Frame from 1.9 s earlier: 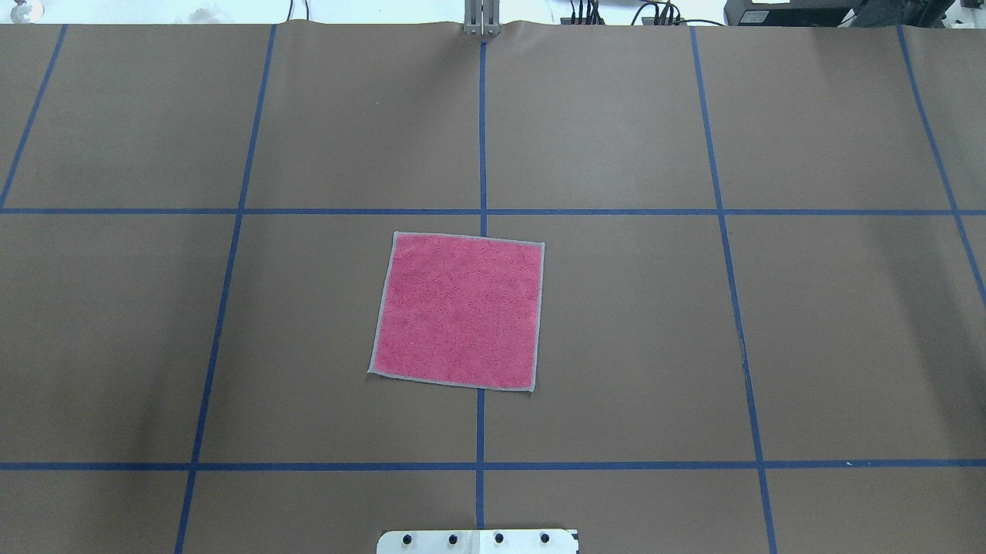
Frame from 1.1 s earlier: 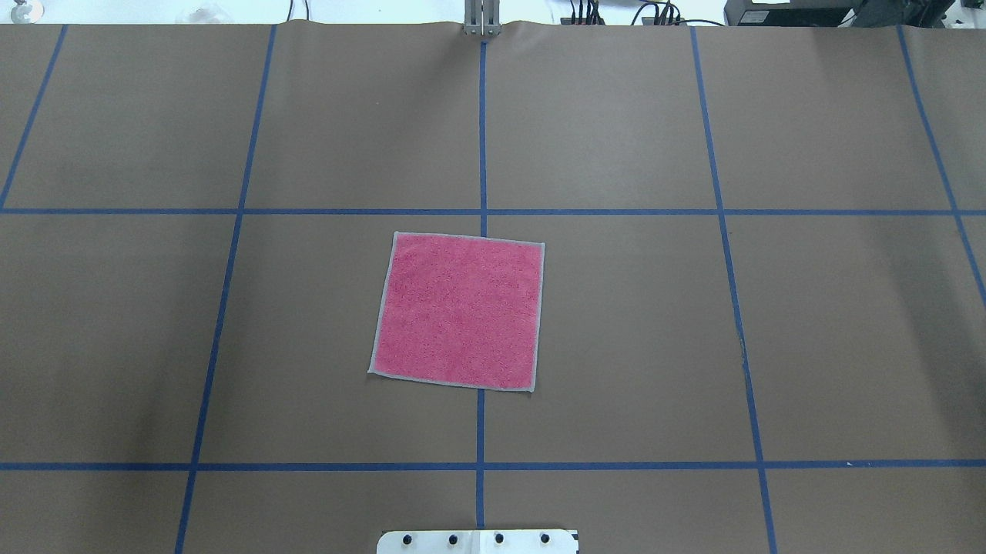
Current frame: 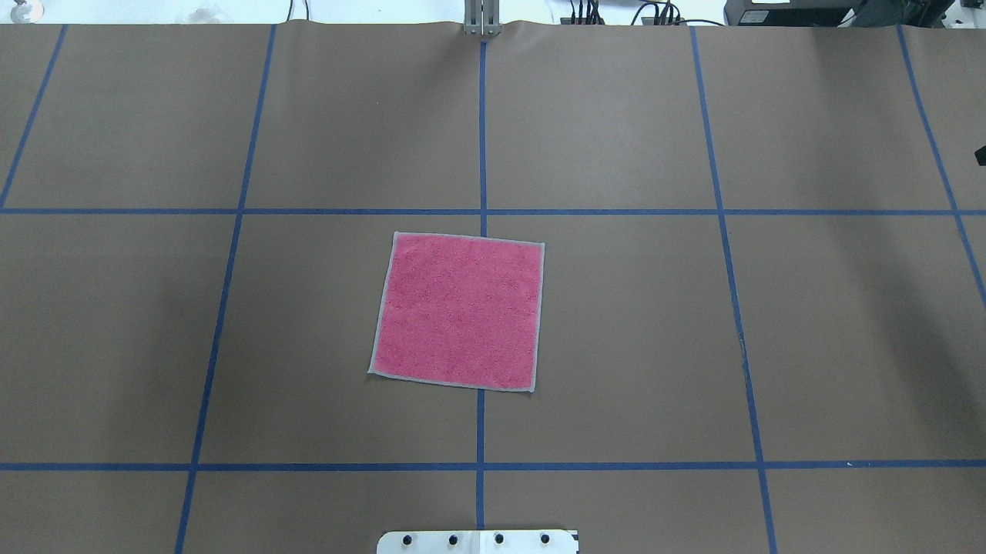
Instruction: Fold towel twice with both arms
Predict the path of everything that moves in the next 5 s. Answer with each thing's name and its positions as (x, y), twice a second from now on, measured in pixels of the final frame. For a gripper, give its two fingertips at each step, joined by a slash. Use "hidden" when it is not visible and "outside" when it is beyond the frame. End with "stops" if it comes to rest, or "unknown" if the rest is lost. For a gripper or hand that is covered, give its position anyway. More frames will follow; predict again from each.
robot's left gripper: outside (88, 145)/(144, 140) (230, 206)/(281, 188) (312, 303)/(365, 282) (349, 355)/(401, 336) (362, 355)/(412, 337) (366, 355)/(411, 339) (367, 356)/(407, 341) (367, 357)/(403, 344) stops
robot's right gripper: (981, 160)/outside (898, 167)/(950, 162) (817, 186)/(864, 183) (720, 196)/(768, 210) (654, 228)/(704, 247) (633, 248)/(683, 266) (627, 253)/(677, 271) stops

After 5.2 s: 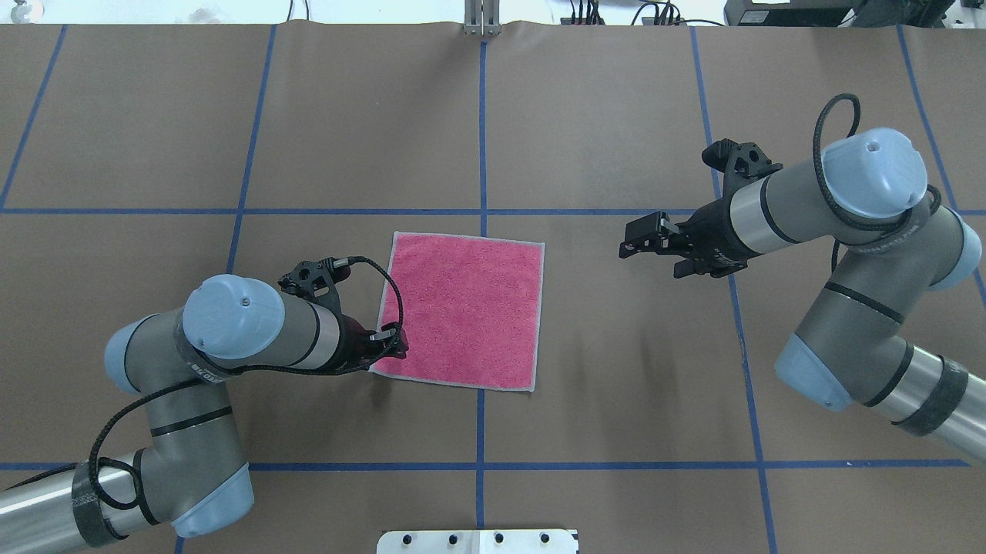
robot's left gripper: (372, 363)/(403, 352) (371, 369)/(399, 359) (388, 368)/(389, 367) (395, 368)/(395, 368) (398, 368)/(399, 368) (398, 368)/(398, 368) (398, 368)/(398, 368) (397, 368)/(398, 368) (396, 368)/(397, 367) (397, 367)/(397, 367) (405, 359)/(405, 359)
robot's right gripper: (623, 253)/(673, 271) (623, 253)/(673, 271) (623, 253)/(673, 271) (611, 263)/(661, 282) (542, 295)/(595, 317) (515, 339)/(568, 358) (508, 363)/(556, 379) (508, 368)/(550, 381) (517, 372)/(540, 380) (529, 376)/(529, 376) (534, 348)/(535, 349)

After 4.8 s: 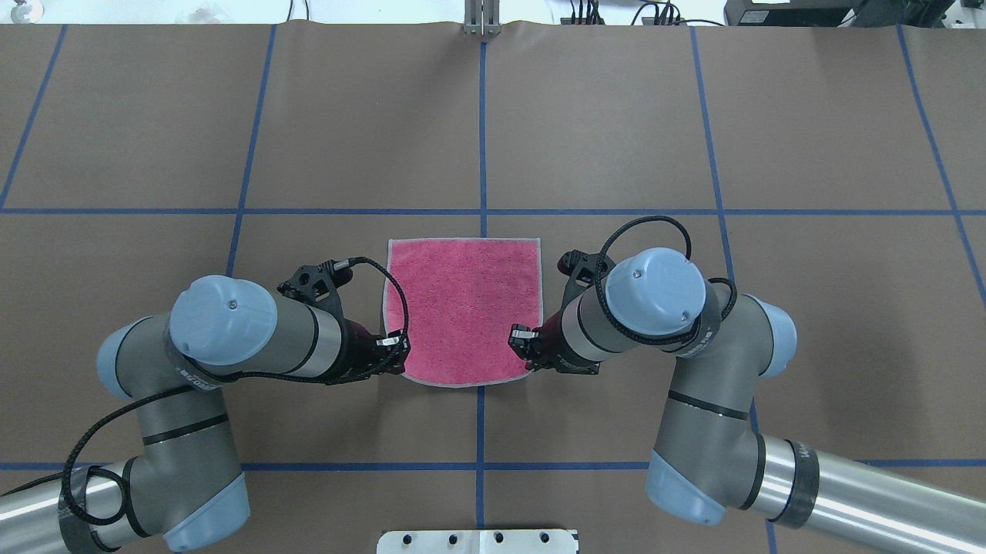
pink and grey towel: (464, 311) (466, 293) (466, 281) (464, 274) stops
robot's left gripper: (401, 366)/(401, 366) (405, 325)/(406, 325) (397, 281)/(398, 281) (392, 274)/(392, 274) (390, 273)/(390, 273) (394, 263)/(394, 263) (392, 256)/(393, 256) (392, 255)/(392, 255) (392, 255)/(392, 255) (382, 261)/(409, 244) (372, 261)/(418, 232)
robot's right gripper: (531, 363)/(531, 363) (539, 332)/(539, 332) (543, 304)/(543, 305) (533, 268)/(534, 268) (535, 254)/(535, 254) (528, 248)/(528, 249) (530, 242)/(530, 243) (532, 242)/(532, 243) (529, 241)/(530, 242) (514, 229)/(543, 244) (513, 206)/(562, 232)

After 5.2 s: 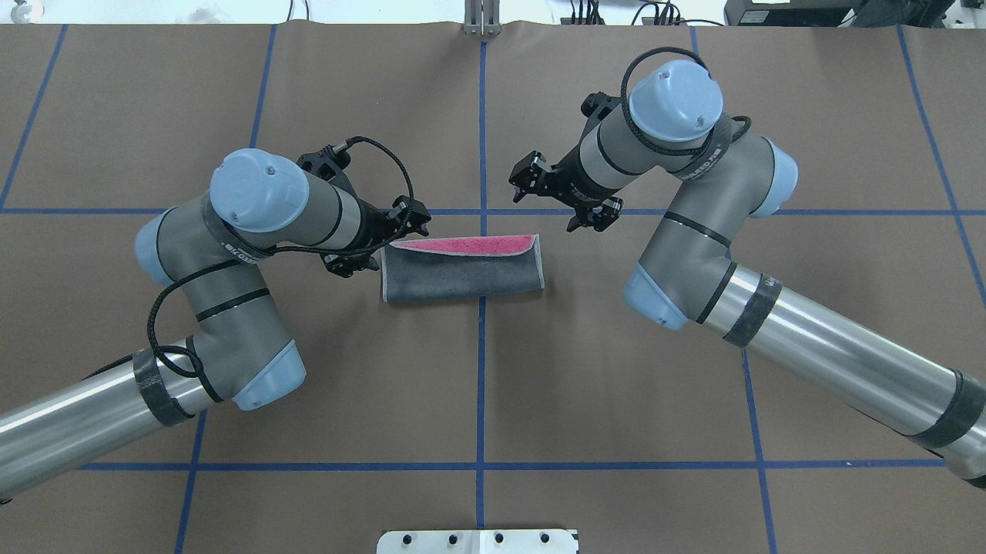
robot's left gripper: (383, 265)/(428, 233) (418, 279)/(462, 245) (435, 274)/(478, 240) (451, 261)/(493, 228) (456, 239)/(497, 205) (459, 205)/(499, 170) (444, 168)/(485, 131) (378, 137)/(420, 99) (353, 136)/(395, 98) stops
robot's right gripper: (524, 195)/(573, 222) (579, 169)/(628, 194) (597, 163)/(646, 188) (601, 161)/(651, 186) (604, 161)/(653, 186) (603, 162)/(652, 187) (588, 172)/(637, 199) (536, 207)/(584, 239) (508, 225)/(552, 262) (509, 241)/(550, 278) (515, 247)/(553, 282)

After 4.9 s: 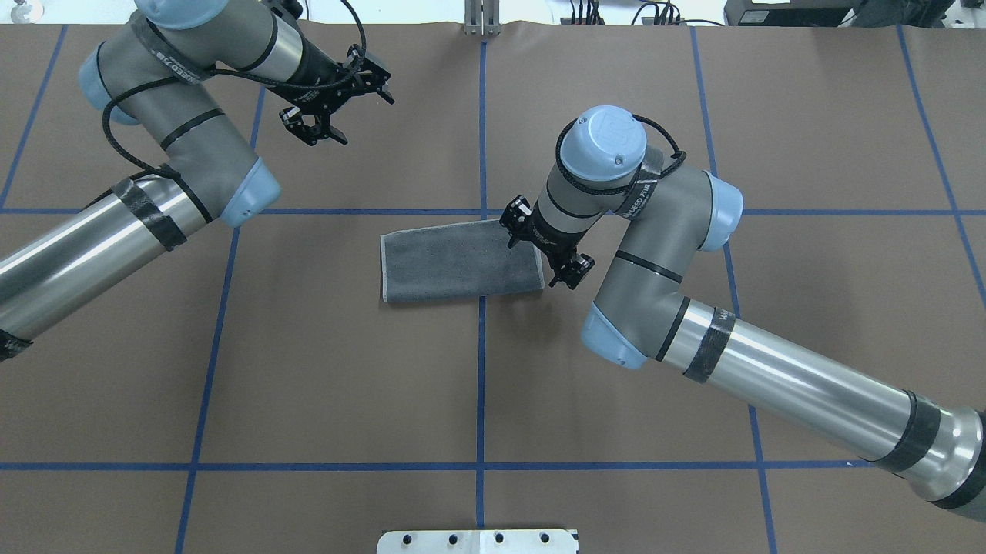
pink and grey towel: (464, 260) (463, 260) (461, 260) (459, 269) (450, 302) (442, 335) (418, 374) (405, 381) stops
robot's left gripper: (347, 140)/(389, 103) (346, 139)/(388, 102) (346, 140)/(388, 103) (345, 140)/(388, 103) (342, 138)/(385, 103) (335, 136)/(378, 101) (321, 141)/(364, 107) (315, 143)/(357, 111) (297, 150)/(341, 120) (248, 184)/(292, 151) (251, 291)/(296, 250)
robot's right gripper: (515, 246)/(553, 282) (520, 258)/(544, 282) (525, 266)/(537, 278) (527, 270)/(528, 270) (514, 295)/(515, 296) (461, 377)/(462, 378) (395, 417)/(396, 418) (358, 406)/(378, 420) (357, 336)/(410, 377) (495, 232)/(549, 271) (577, 195)/(630, 224)

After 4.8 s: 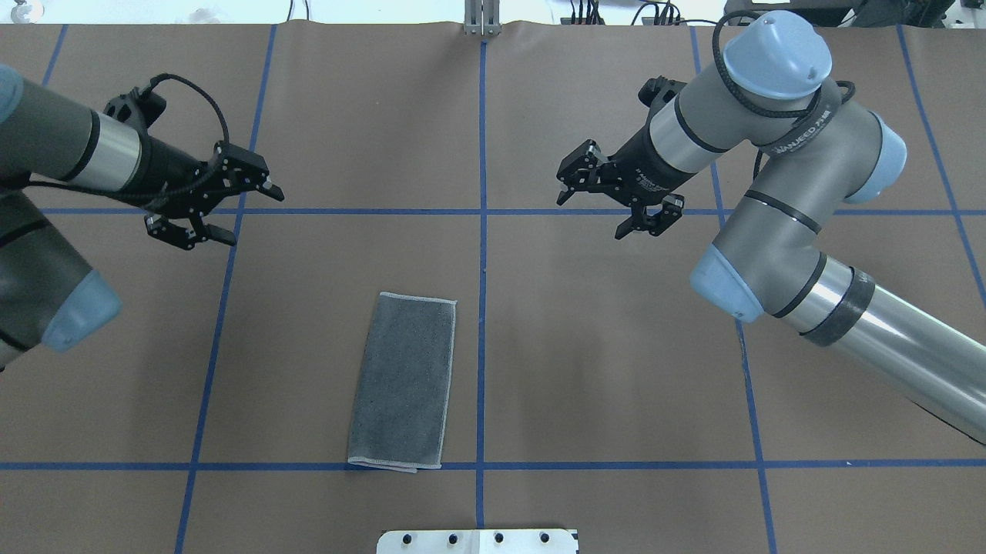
pink and grey towel: (404, 382) (404, 382) (404, 382) (404, 382) (404, 382) (404, 382) (404, 382) (404, 382) (405, 382) (409, 374) (413, 354)
robot's left gripper: (238, 239)/(282, 199) (289, 366)/(337, 328) (315, 439)/(368, 412) (327, 461)/(381, 438) (336, 463)/(382, 445) (348, 461)/(390, 444) (350, 460)/(390, 444) (355, 459)/(387, 446) (370, 454)/(378, 451) (397, 448)/(398, 447) (412, 380)/(413, 380)
robot's right gripper: (560, 203)/(613, 234) (583, 192)/(636, 221) (586, 193)/(638, 221) (589, 195)/(641, 223) stops

